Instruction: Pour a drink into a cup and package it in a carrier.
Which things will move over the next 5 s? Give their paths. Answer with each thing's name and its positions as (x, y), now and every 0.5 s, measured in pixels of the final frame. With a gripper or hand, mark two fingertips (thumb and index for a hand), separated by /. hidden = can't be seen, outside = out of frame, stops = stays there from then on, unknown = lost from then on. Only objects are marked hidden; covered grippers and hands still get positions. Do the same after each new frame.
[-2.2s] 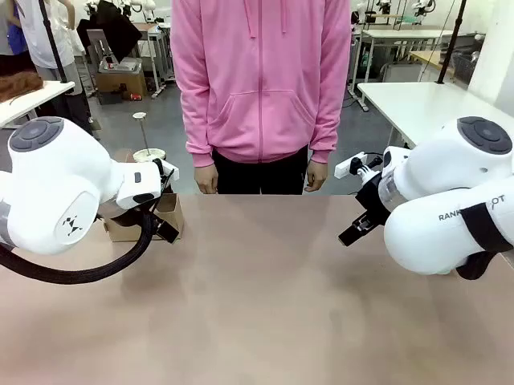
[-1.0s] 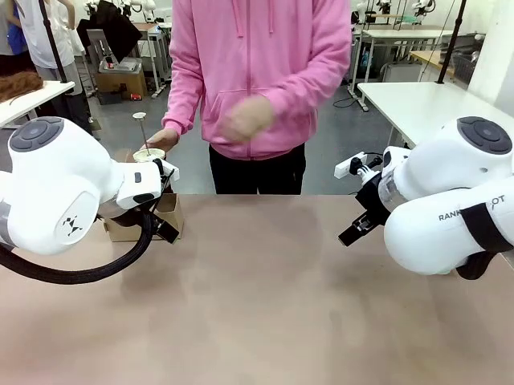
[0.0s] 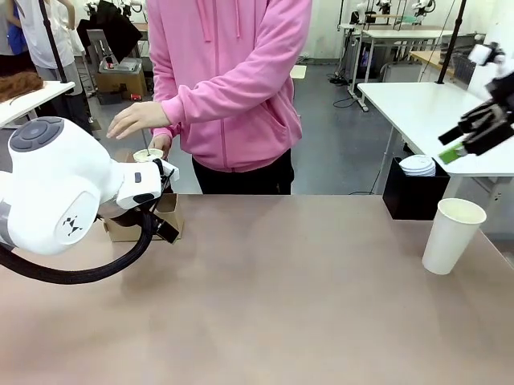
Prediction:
glass French press: (155, 176) (155, 176) (155, 176) (155, 176) (159, 175) (168, 171) (178, 167) (196, 152) (225, 120) (231, 98) (215, 112)
hand on the left: (153, 144)/(159, 155) (152, 144)/(159, 155) (151, 144)/(159, 155) (151, 144)/(159, 155) (154, 143)/(162, 153) (162, 140)/(169, 150) (170, 136)/(176, 146) (187, 120)/(192, 130) (212, 85)/(217, 97) (216, 62)/(220, 78) (199, 73)/(203, 89)
hand on the right: (121, 131)/(107, 136) (124, 140)/(110, 145) (127, 145)/(111, 150) (128, 147)/(112, 153) (133, 146)/(118, 151) (148, 141)/(134, 147) (162, 136)/(150, 142) (185, 120)/(174, 125) (218, 85)/(208, 89) (225, 58)/(215, 58) (208, 73)/(197, 73)
robot's right gripper: (445, 144)/(445, 160) (456, 161)/(462, 181) (457, 157)/(464, 178) outside outside (486, 215)/(492, 238) (478, 218)/(483, 240) (468, 225)/(476, 247) (450, 227)/(459, 249) (435, 228)/(445, 248) (434, 229)/(442, 245)

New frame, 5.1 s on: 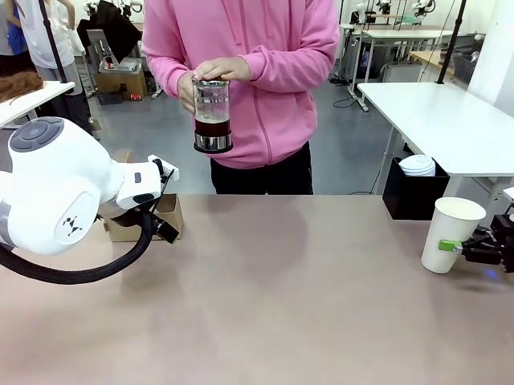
glass French press: (212, 115) (217, 112) (223, 109) (233, 108) (259, 114) (267, 124) (276, 135) (281, 141) (282, 142) stops
tall white paper cup: (450, 234) (407, 210) (364, 187) (328, 169) (318, 175) (317, 177) stops
hand on the left: (195, 75)/(200, 91) (202, 74)/(206, 89) (210, 73)/(213, 87) (221, 73)/(222, 88) (246, 80)/(244, 98) (261, 92)/(258, 107) (276, 104)/(271, 115) (287, 111)/(282, 120) (293, 113)/(288, 121) (296, 112)/(293, 121) (287, 114)/(283, 126)
hand on the right: (204, 75)/(194, 76) (214, 72)/(203, 71) (225, 69)/(212, 65) (239, 67)/(227, 63) (268, 73)/(262, 72) (277, 83)/(280, 87) (287, 93)/(299, 101) (292, 101)/(310, 112) (293, 104)/(311, 118) (293, 105)/(311, 121) (289, 104)/(307, 118)
robot's right gripper: (433, 229)/(441, 245) (422, 211)/(428, 226) (356, 170)/(350, 179) (322, 164)/(311, 170) (313, 173)/(300, 181) stops

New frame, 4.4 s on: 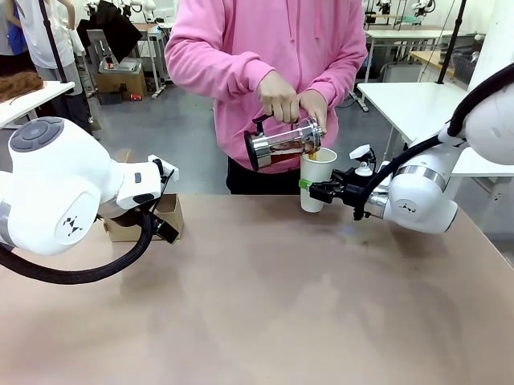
glass French press: (284, 142) (282, 145) (281, 148) (247, 153) (192, 160) (158, 171) (153, 177) stops
hand on the left: (298, 111)/(295, 120) (289, 114)/(285, 125) (280, 116)/(276, 129) (245, 121)/(243, 134) (193, 129)/(195, 140) (161, 139)/(166, 150) (165, 158)/(167, 167) (190, 185)/(186, 192) (233, 190)/(229, 197) (261, 186)/(261, 192) (292, 168)/(295, 191)
hand on the right: (294, 105)/(312, 121) (290, 104)/(308, 119) (285, 103)/(303, 116) (251, 109)/(259, 120) (195, 121)/(189, 127) (162, 136)/(149, 141) (201, 150)/(190, 156) (306, 161)/(306, 166) (383, 143)/(400, 140) (408, 136)/(429, 135) (380, 103)/(393, 109)

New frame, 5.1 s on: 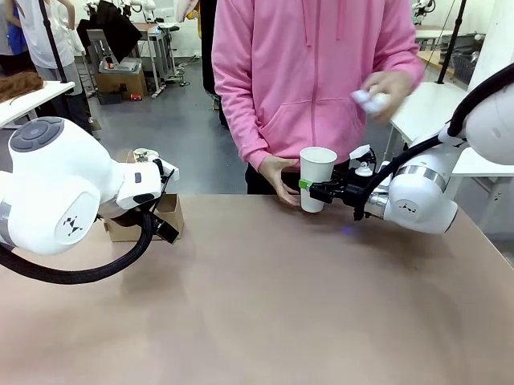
glass French press: (153, 177) (153, 177) (153, 177) (153, 177) (153, 177) (153, 177) (161, 176) (212, 165) (292, 146) (341, 117) hidden
tall white paper cup: (316, 179) (316, 179) (316, 182) (316, 180) (316, 180) (316, 180) (317, 180) (321, 165) (342, 112) (368, 82) (376, 77)
white plastic cup lid: (370, 100) (318, 152) (321, 159) (320, 156) (320, 156) (320, 156) (321, 155) (325, 139) (348, 77) (376, 36) (384, 29)
hand on the left: (297, 161)/(300, 192) (301, 163)/(304, 194) (304, 166)/(306, 197) (291, 166)/(296, 195) (233, 180)/(235, 194) (182, 175)/(183, 182) (159, 145)/(163, 155) (211, 132)/(215, 141) (277, 123)/(278, 137) (328, 106)/(331, 115) (354, 81)/(357, 89)
hand on the right: (362, 88)/(370, 95) (299, 140)/(309, 159) (302, 154)/(305, 168) (337, 139)/(345, 155) (321, 151)/(326, 162) (316, 159)/(319, 167) (326, 158)/(326, 166) (327, 156)/(328, 164) outside outside outside
robot's right gripper: (313, 174)/(301, 182) (313, 175)/(301, 182) (314, 176)/(301, 184) (314, 175)/(301, 183) (314, 175)/(301, 183) (314, 175)/(301, 183) (314, 175)/(301, 183) (316, 164)/(303, 172) (336, 109)/(323, 116) (358, 78)/(344, 85) (365, 75)/(352, 82)

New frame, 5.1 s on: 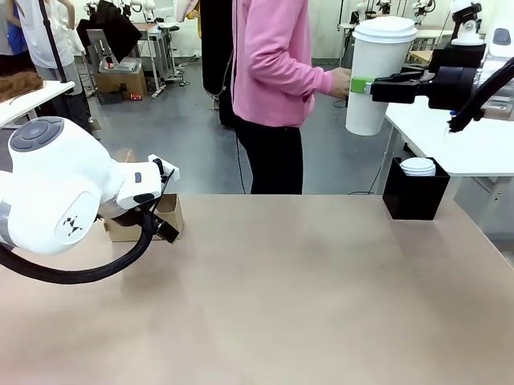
brown cardboard cup carrier: (142, 205) (142, 205) (142, 205) (142, 205) (142, 205) (142, 205) (142, 205) (142, 205) (142, 205) (144, 202) (158, 194)
white lidded paper cup: hidden hidden (119, 201) (119, 201) (119, 201) (119, 201) (119, 201) (119, 201) (119, 201) (120, 197) (134, 188)
hand on the right: outside outside outside outside outside (403, 66)/(411, 67) outside outside outside (413, 107)/(422, 112) outside
robot's left gripper: (176, 241)/(149, 223) (176, 241)/(149, 223) (174, 236)/(147, 218) (152, 193)/(118, 180) (151, 146)/(113, 138) (158, 154)/(122, 149) (137, 160)/(132, 160) (140, 161)/(127, 161) (135, 163)/(134, 163) (136, 160)/(135, 160) (145, 137)/(145, 137)

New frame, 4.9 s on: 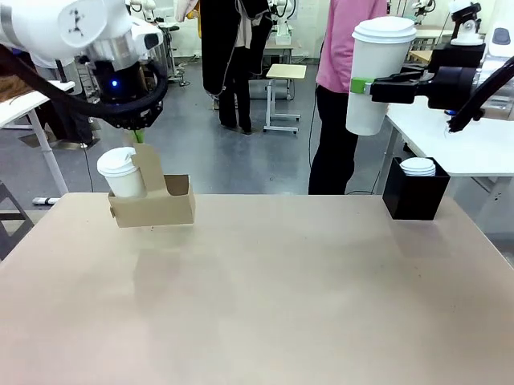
tall white paper cup: (377, 77) (377, 77) (377, 77) (377, 77) (377, 77) (377, 77) (355, 111) (336, 172) (332, 188) (318, 202) (301, 216)
white plastic cup lid: (385, 30) (385, 30) (385, 30) (385, 30) (385, 30) (385, 30) (361, 66) (339, 132) (334, 151) (320, 166) (304, 181)
brown cardboard cup carrier: (151, 188) (188, 217) (225, 246) (248, 265) (251, 269) stops
white lidded paper cup: (126, 182) (163, 210) (201, 239) (224, 258) (227, 263) stops
hand on the left: outside outside outside outside outside outside outside (225, 140)/(223, 145) (226, 145)/(225, 151) (226, 154)/(224, 159) (226, 163)/(224, 169)
hand on the right: outside outside outside (322, 112)/(320, 118) (316, 118)/(315, 123) (320, 125)/(318, 130) (317, 127)/(315, 132) (300, 130)/(298, 136) (306, 139)/(304, 145) (310, 148)/(308, 154) (312, 156)/(312, 162)
robot's left gripper: (142, 140)/(141, 140) (175, 141)/(174, 141) (230, 185)/(230, 186) (255, 218)/(254, 218) (259, 221)/(258, 221) (279, 217)/(237, 216) (265, 192)/(228, 192) (200, 177)/(159, 168) (168, 181)/(134, 169) (161, 181)/(127, 169) (123, 202)/(94, 189)
robot's right gripper: (365, 77)/(351, 84) (365, 77)/(351, 84) (364, 77)/(351, 84) (365, 77)/(351, 84) (365, 77)/(351, 84) (365, 77)/(351, 84) (342, 108)/(336, 116) (316, 170)/(323, 184) (311, 188)/(319, 206) (298, 190)/(309, 207) (269, 210)/(282, 229)

